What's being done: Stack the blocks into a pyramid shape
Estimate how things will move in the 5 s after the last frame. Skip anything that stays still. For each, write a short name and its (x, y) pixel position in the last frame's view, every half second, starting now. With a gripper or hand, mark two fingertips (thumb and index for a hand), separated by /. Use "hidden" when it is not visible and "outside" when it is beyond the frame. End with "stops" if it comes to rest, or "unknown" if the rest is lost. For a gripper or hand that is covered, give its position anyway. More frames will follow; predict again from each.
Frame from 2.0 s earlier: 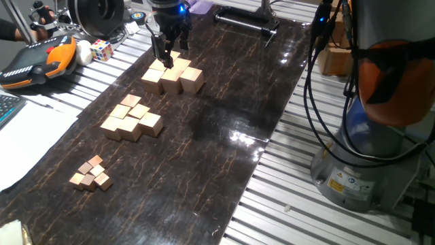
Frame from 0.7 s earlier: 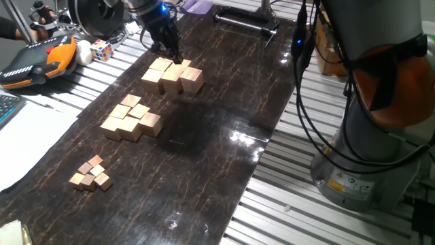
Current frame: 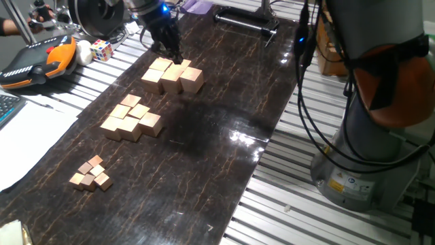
large wooden cube: (192, 80) (192, 80) (192, 80) (192, 80) (192, 80) (192, 80) (192, 80) (193, 80) (193, 80) (200, 75) (209, 71)
operator's hand: (42, 24)/(50, 14) (23, 5)/(30, 1) (25, 3)/(31, 1) (31, 7)/(39, 2) (36, 8)/(44, 2) (40, 10)/(49, 3) (41, 11)/(52, 3) (42, 13)/(53, 4) (44, 11)/(55, 4) (48, 8)/(59, 2) (52, 7)/(62, 1)
gripper: (180, 61)/(180, 61) (179, 60)/(179, 60) (176, 63)/(180, 58) (173, 70)/(183, 57) (175, 74)/(188, 59) (182, 77)/(196, 61) (185, 78)/(199, 62) (184, 82)/(197, 67) (189, 82)/(199, 69) (195, 76)/(205, 65) (204, 72)/(215, 61)

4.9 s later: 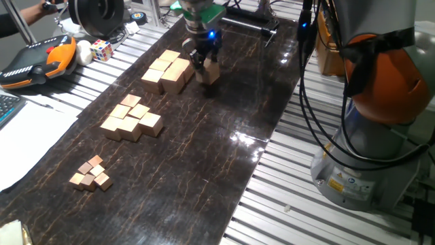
operator's hand: (52, 7)/(62, 1) (53, 6)/(64, 1) (54, 6)/(64, 2) (54, 7)/(65, 2) (54, 7)/(65, 2) (53, 6)/(64, 1) (48, 5)/(58, 1) (40, 9)/(49, 2) (32, 12)/(41, 3) stops
gripper: (202, 73)/(213, 62) (208, 68)/(219, 57) (208, 71)/(219, 60) (208, 73)/(219, 62) (208, 73)/(219, 62) (207, 72)/(219, 60) (202, 66)/(215, 54) (183, 68)/(197, 57) (172, 79)/(188, 68) (167, 84)/(183, 72) (166, 81)/(182, 69)

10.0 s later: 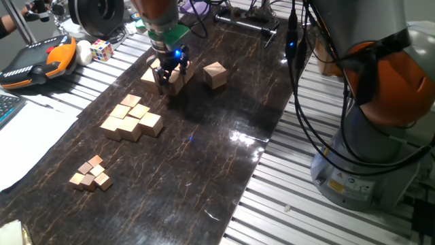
operator's hand: (32, 15)/(40, 5) (31, 16)/(39, 5) (31, 15)/(39, 5) (31, 15)/(39, 5) (31, 15)/(39, 5) (31, 16)/(39, 5) (31, 16)/(39, 5) (30, 13)/(38, 3) (28, 11)/(36, 2) (24, 8)/(32, 1) (22, 6)/(29, 1)

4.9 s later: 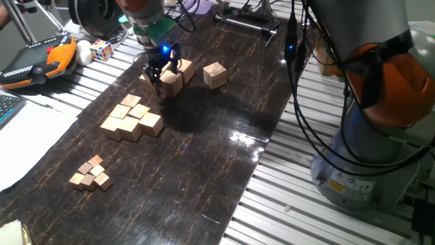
large wooden cube: (170, 84) (170, 84) (170, 84) (170, 84) (170, 84) (170, 84) (170, 84) (169, 85) (169, 86) (176, 75) (184, 67)
gripper: (160, 85)/(174, 73) (159, 85)/(175, 72) (158, 87)/(174, 71) (158, 84)/(174, 69) (158, 85)/(174, 71) (159, 84)/(174, 70) (158, 86)/(173, 72) (157, 89)/(173, 74) (159, 89)/(172, 77) (166, 78)/(179, 67) (174, 68)/(187, 57)

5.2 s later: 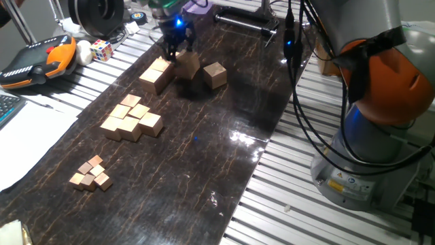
large wooden cube: (187, 65) (196, 54) (204, 52) (208, 52) (209, 52) (208, 52) (207, 52) (207, 52) (207, 53) (206, 56) (205, 58)
gripper: (178, 64)/(192, 52) (189, 56)/(202, 44) (196, 54)/(208, 42) (199, 55)/(212, 43) (199, 55)/(212, 44) (198, 55)/(211, 43) (196, 54)/(210, 43) (197, 54)/(210, 44) (196, 55)/(210, 45) (196, 58)/(210, 49) (195, 60)/(209, 51)

